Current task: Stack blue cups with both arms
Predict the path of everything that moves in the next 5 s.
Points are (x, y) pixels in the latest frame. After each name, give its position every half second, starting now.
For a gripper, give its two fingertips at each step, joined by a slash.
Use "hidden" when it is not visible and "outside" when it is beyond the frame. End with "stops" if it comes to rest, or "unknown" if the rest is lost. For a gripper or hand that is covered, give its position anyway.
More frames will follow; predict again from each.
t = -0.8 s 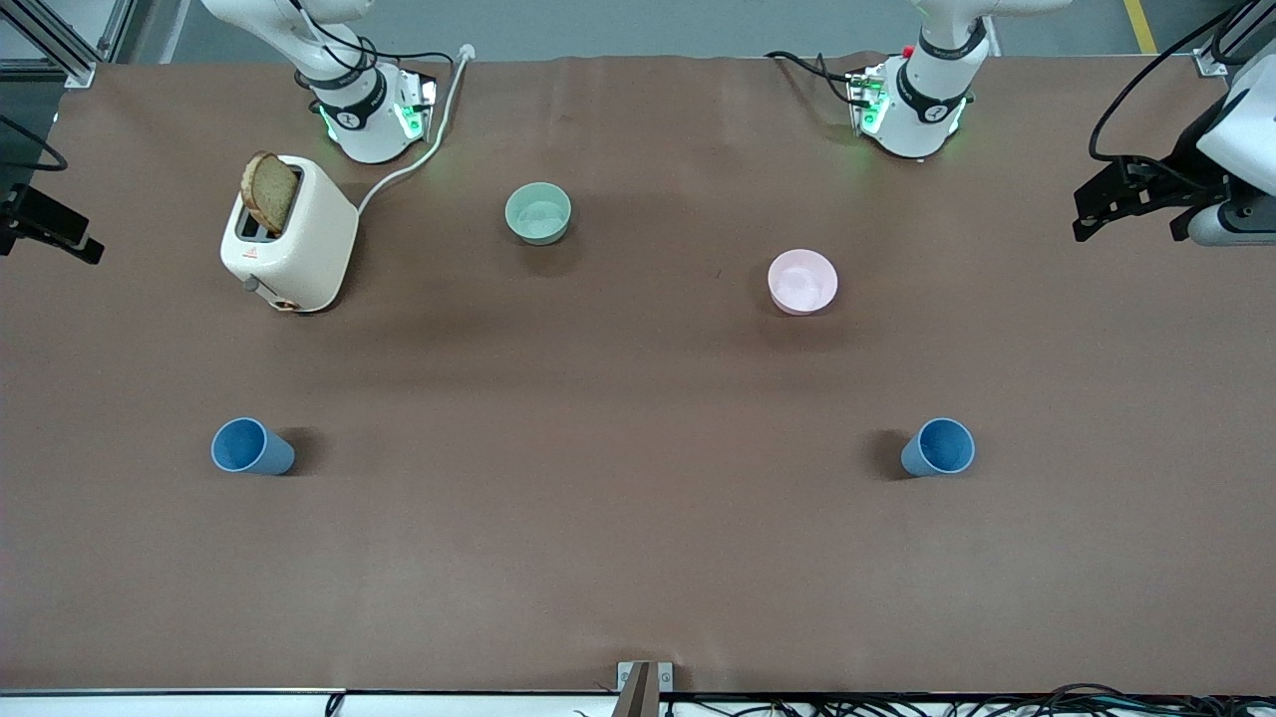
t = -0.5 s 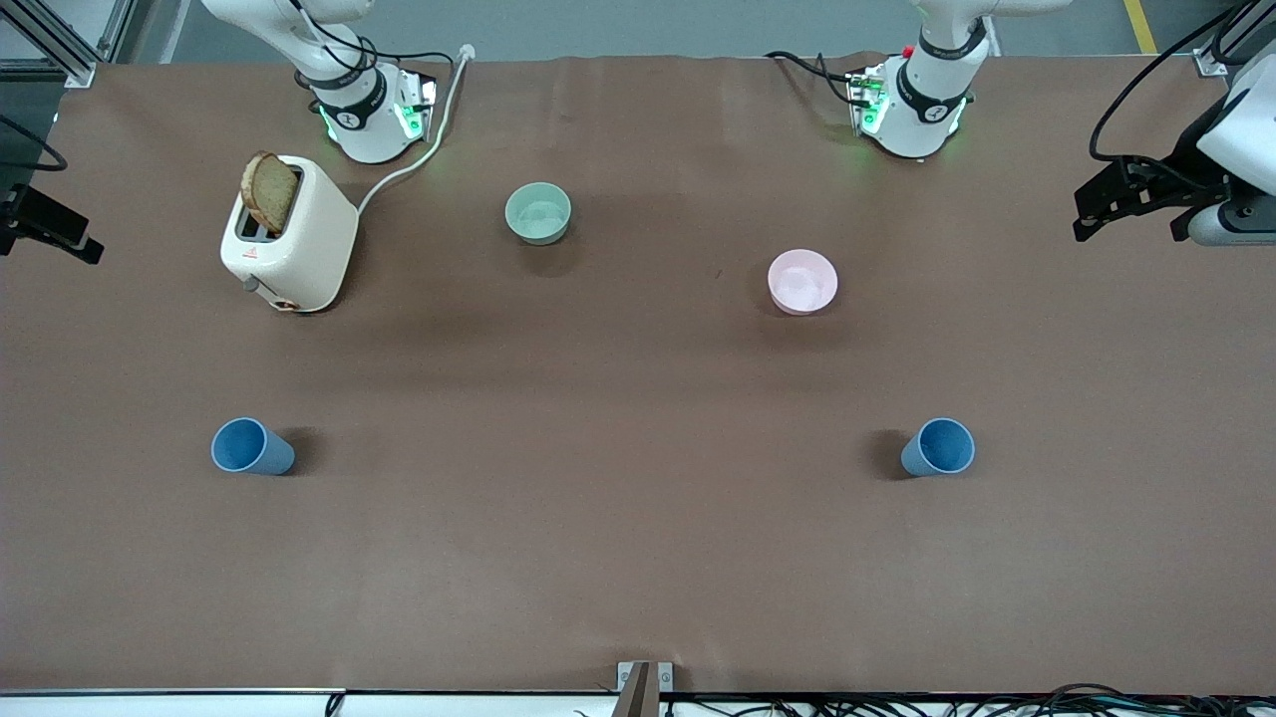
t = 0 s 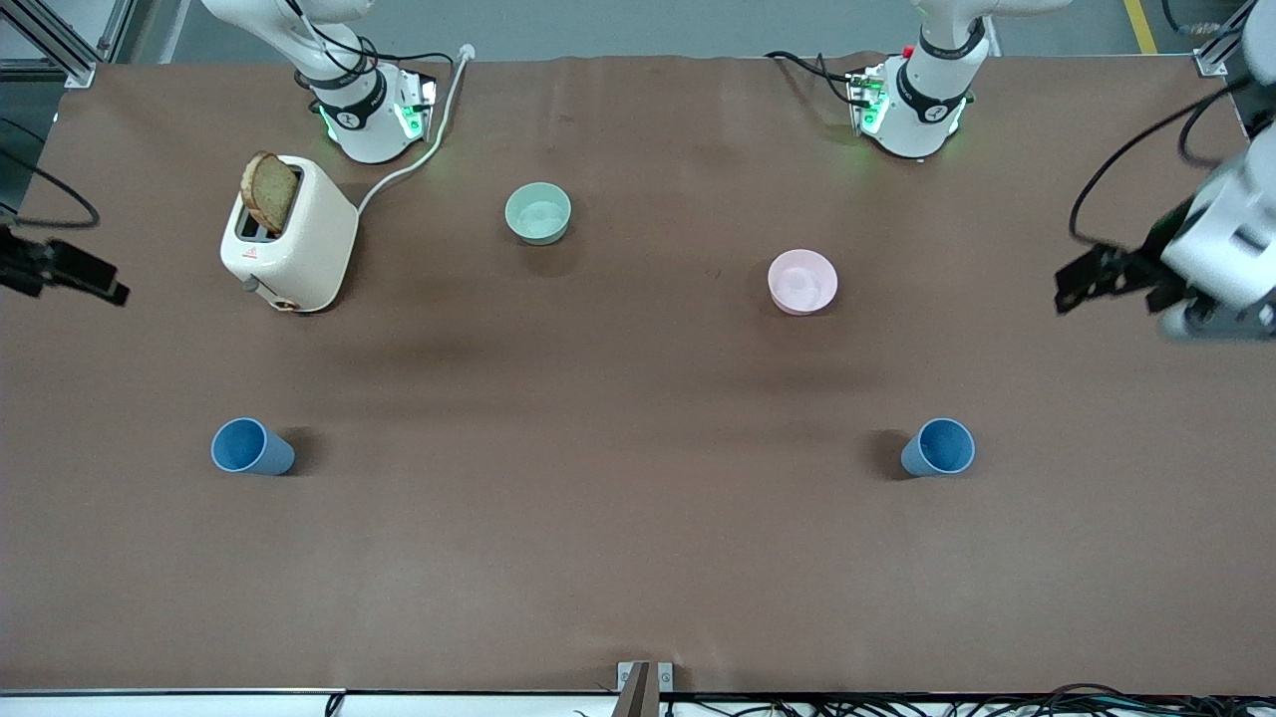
blue cup: (251, 446) (251, 446) (253, 446) (254, 446) (253, 446) (235, 428) (247, 407) (393, 380) (543, 353) (617, 349) (636, 357)
blue cup: (939, 448) (939, 448) (934, 448) (929, 448) (916, 446) (770, 416) (649, 390) (642, 389) stops
robot's left gripper: (1063, 305)/(1148, 304) (977, 424)/(1042, 420) (949, 448)/(998, 443) (952, 445)/(968, 443) (934, 443)/(937, 443) (757, 392)/(759, 391) (658, 376)/(660, 375) (640, 389)/(662, 378) (806, 392)/(866, 360) (988, 296)/(1066, 274) (1076, 249)/(1165, 241)
robot's right gripper: (43, 288)/(122, 296) (120, 422)/(186, 419) (184, 446)/(242, 442) (199, 451)/(247, 448) (228, 453)/(232, 452) (177, 439)/(180, 439) (208, 412)/(211, 412) (332, 401)/(335, 401) (522, 356)/(524, 356) (615, 344)/(617, 345) (613, 358)/(616, 359)

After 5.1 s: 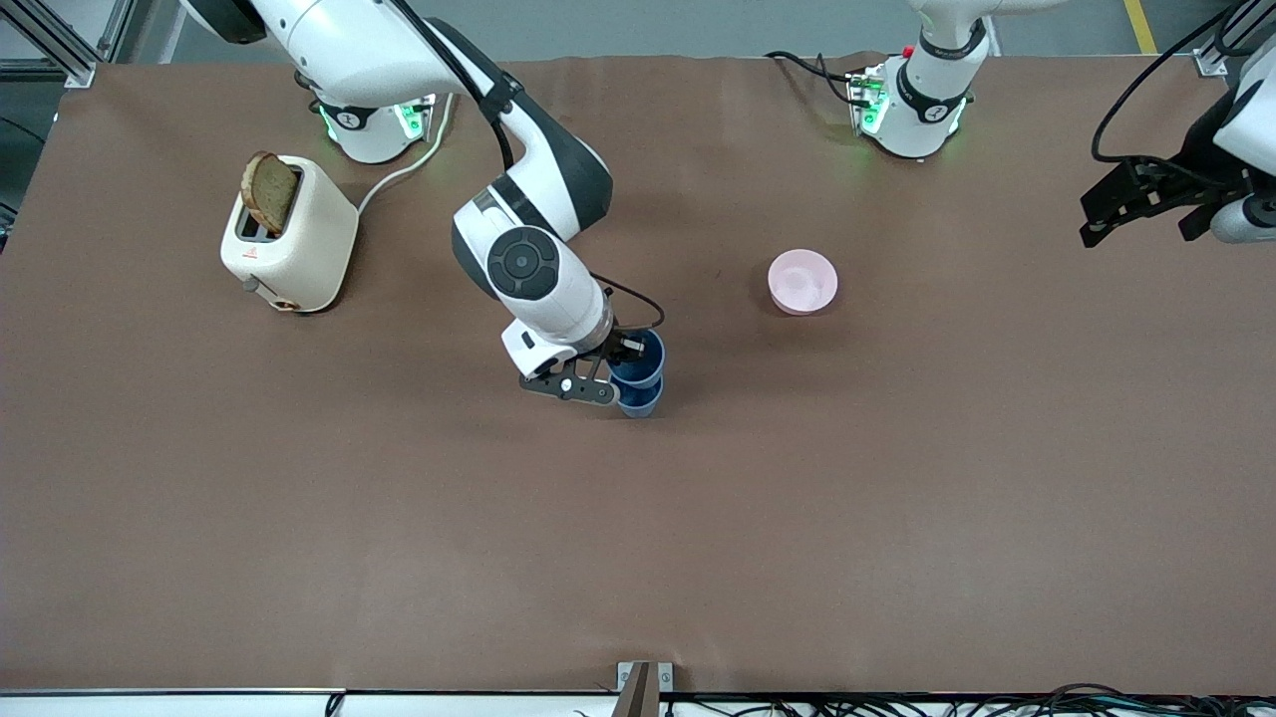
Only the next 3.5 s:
robot's right gripper: (614, 358)/(616, 358) (605, 357)/(629, 361) (593, 357)/(641, 364) (366, 351)/(435, 371) (98, 263)/(176, 286) (33, 249)/(117, 265) stops

